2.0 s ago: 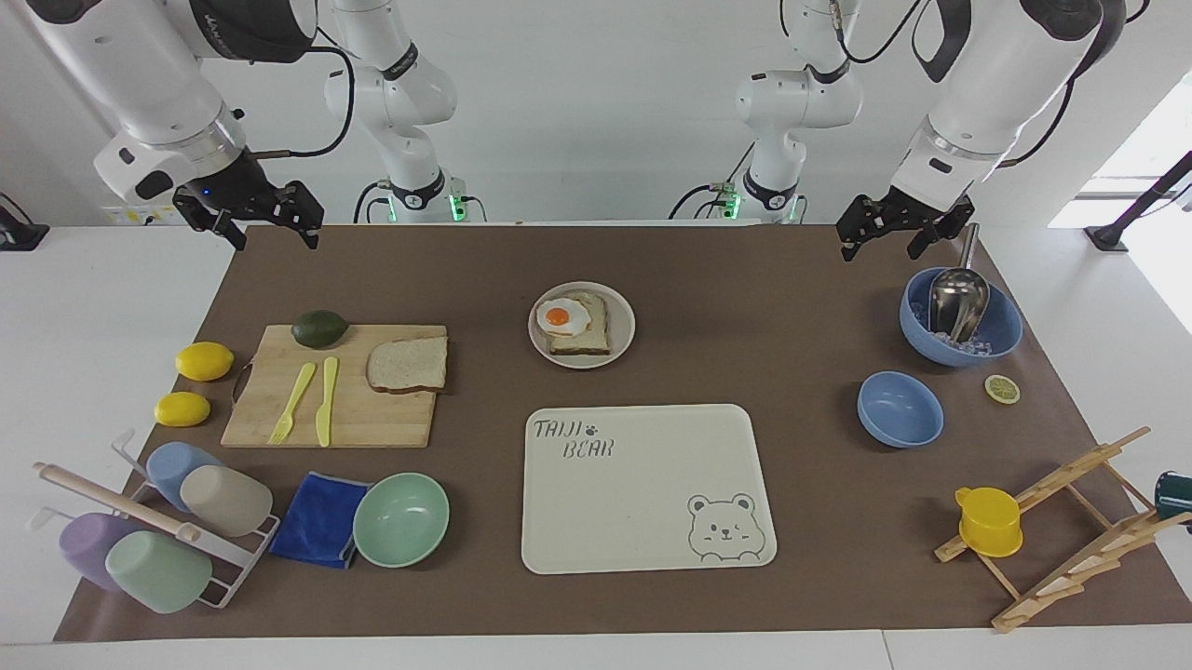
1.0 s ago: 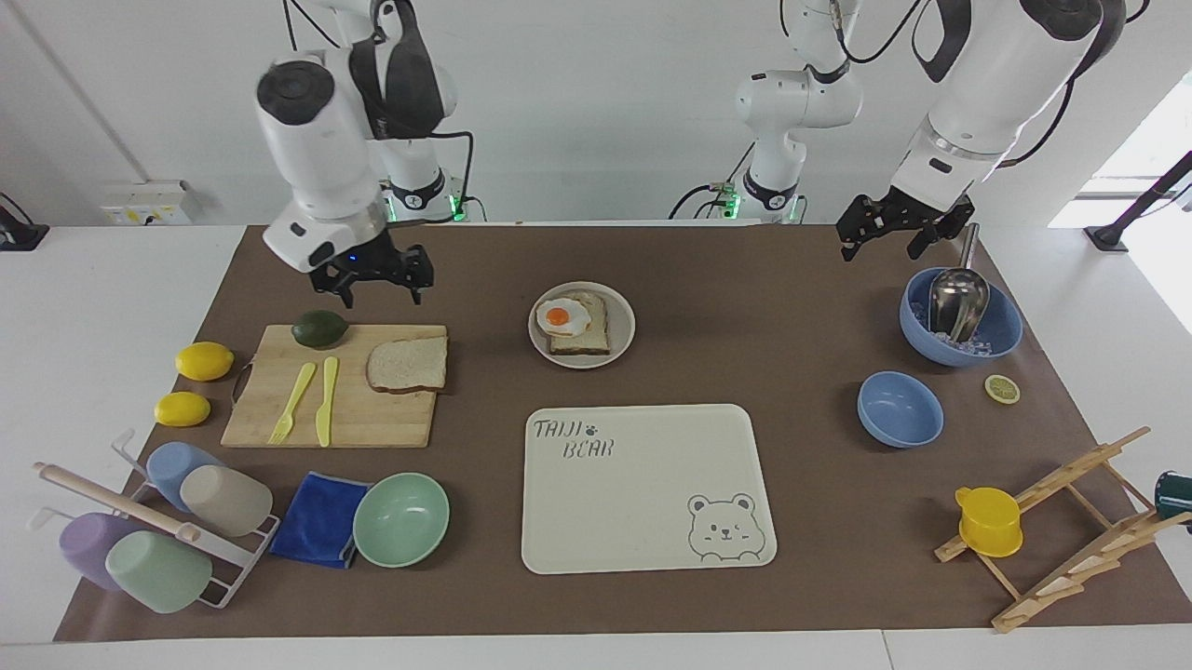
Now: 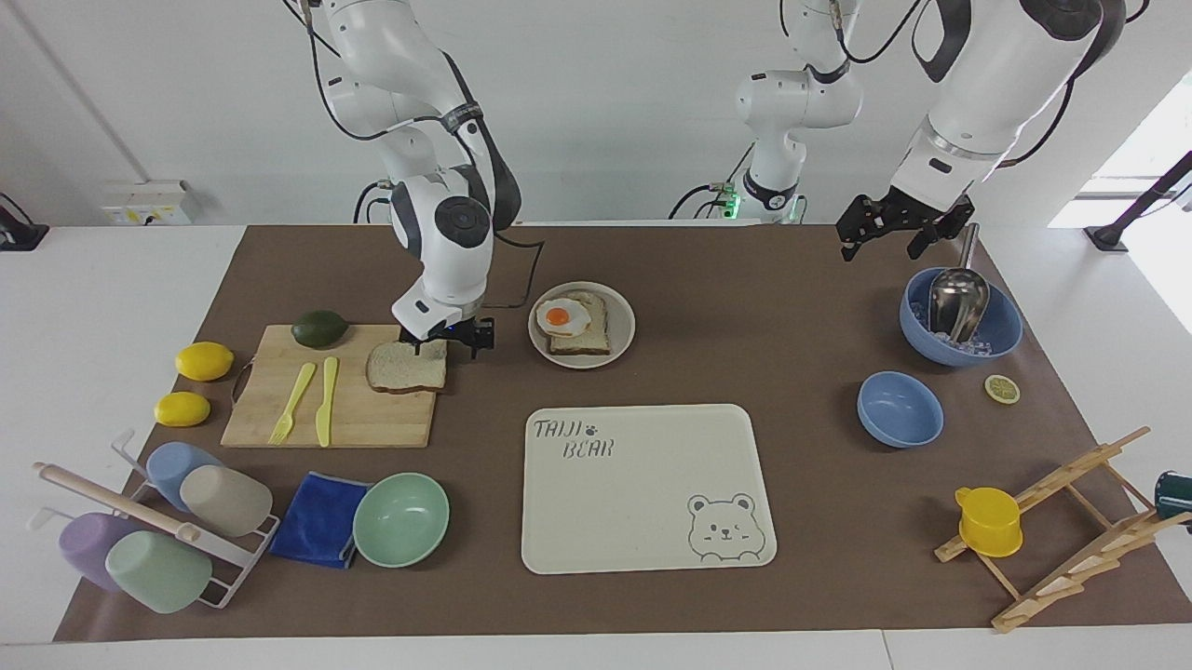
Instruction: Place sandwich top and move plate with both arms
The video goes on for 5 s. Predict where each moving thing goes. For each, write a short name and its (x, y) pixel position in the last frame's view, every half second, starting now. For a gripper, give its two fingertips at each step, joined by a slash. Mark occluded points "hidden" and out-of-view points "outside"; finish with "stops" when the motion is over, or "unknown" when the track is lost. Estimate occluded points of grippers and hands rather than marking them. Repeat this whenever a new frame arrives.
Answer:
plain bread slice: (406, 363) (406, 363) (406, 363) (406, 364) (453, 345) (541, 312) (553, 315) (563, 311) stops
robot's right gripper: (419, 351)/(470, 355) (411, 362)/(459, 367) (418, 366)/(457, 369) (431, 366)/(438, 367) (478, 330)/(483, 331) (561, 304)/(565, 304) (579, 307)/(583, 307) (590, 310)/(594, 310) (580, 308)/(611, 311) (475, 309)/(532, 312) (295, 270)/(360, 266)

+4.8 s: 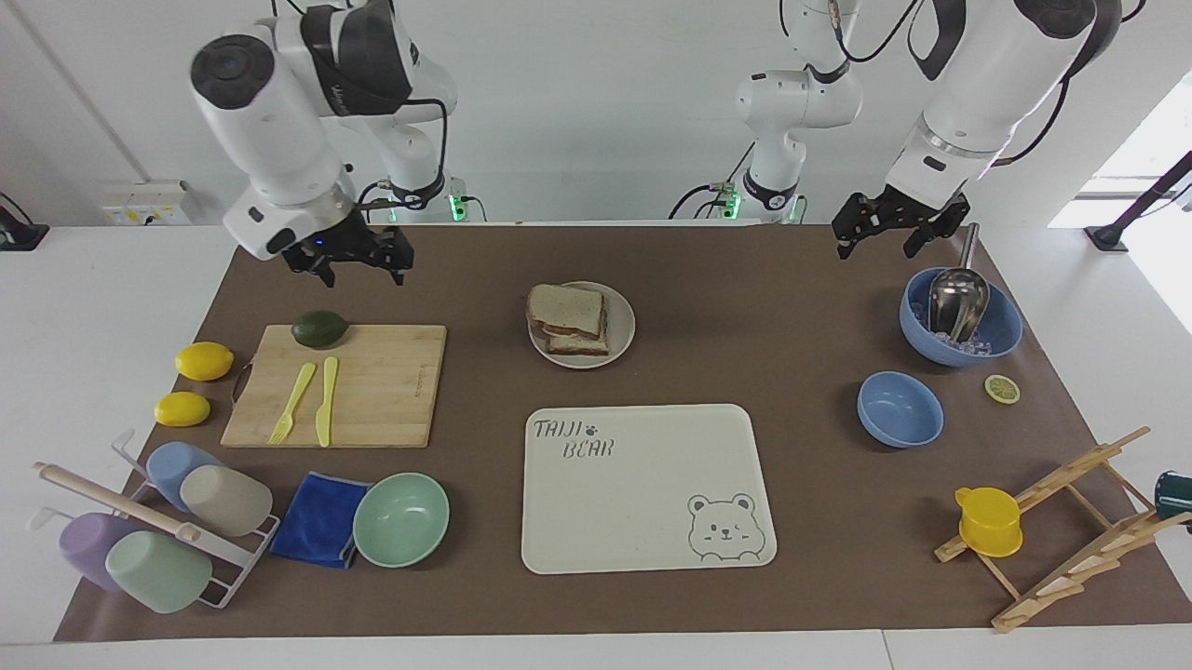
plain bread slice: (566, 311) (566, 311) (566, 311) (566, 311) (566, 311) (566, 311) (566, 311) (566, 311) (567, 313) (575, 322) (585, 336)
round white plate: (581, 324) (581, 324) (581, 324) (581, 324) (581, 324) (581, 324) (581, 324) (581, 324) (582, 328) (591, 338) (605, 349)
sandwich base bread slice: (579, 324) (579, 324) (579, 324) (579, 324) (579, 324) (579, 324) (579, 324) (579, 324) (579, 327) (586, 337) (599, 351)
robot's left gripper: (846, 254)/(907, 252) (807, 260)/(868, 260) (722, 272)/(776, 271) (651, 305)/(700, 305) (627, 325)/(671, 325) (622, 328)/(651, 327) (612, 327)/(640, 327) (614, 328)/(631, 328) (621, 328)/(624, 329) (636, 337)/(638, 337) (655, 337)/(657, 337)
robot's right gripper: (333, 282)/(397, 280) (273, 251)/(341, 248) (267, 244)/(336, 241) (262, 234)/(327, 232) (262, 243)/(327, 241) (253, 245)/(318, 244) (252, 246)/(317, 245) (250, 247)/(315, 246) stops

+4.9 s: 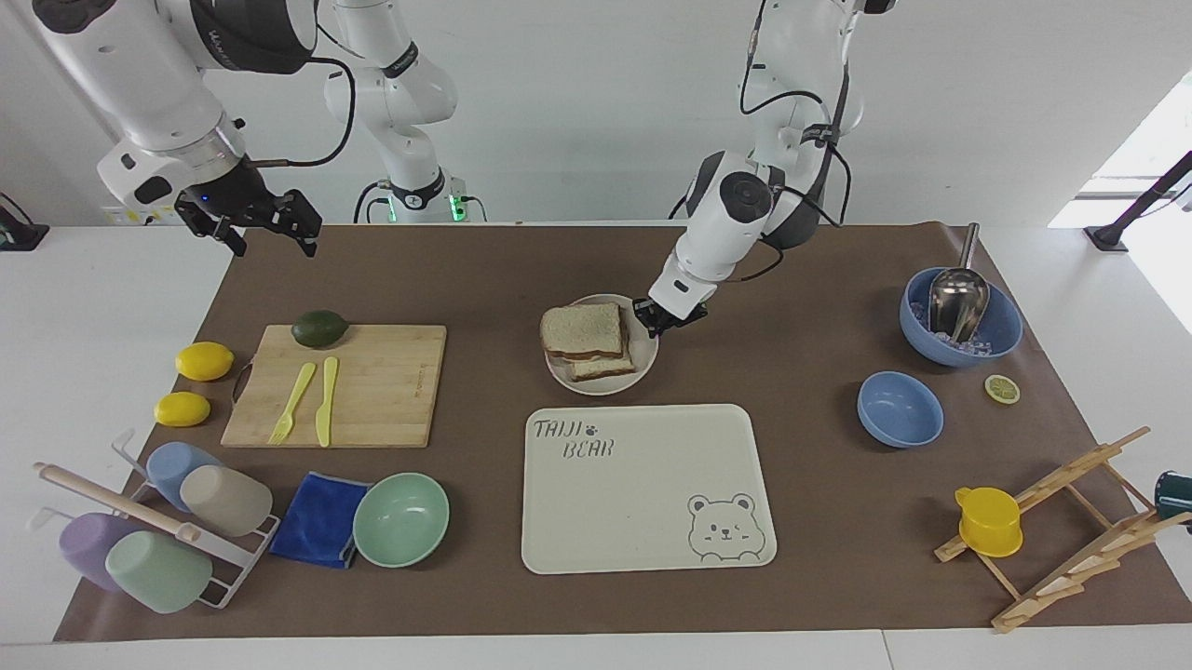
plain bread slice: (581, 331) (602, 359) (610, 428) (631, 473) stops
round white plate: (602, 344) (622, 372) (630, 439) (650, 486) stops
sandwich base bread slice: (596, 346) (617, 375) (627, 446) (648, 491) stops
robot's left gripper: (650, 336)/(652, 336) (677, 359)/(679, 359) (684, 421)/(686, 421) (703, 463)/(705, 462) (698, 466)/(708, 464) (733, 474)/(779, 463) (828, 415)/(880, 408) (865, 323)/(922, 319) (857, 259)/(914, 255) (879, 249)/(942, 244) (883, 261)/(947, 257)

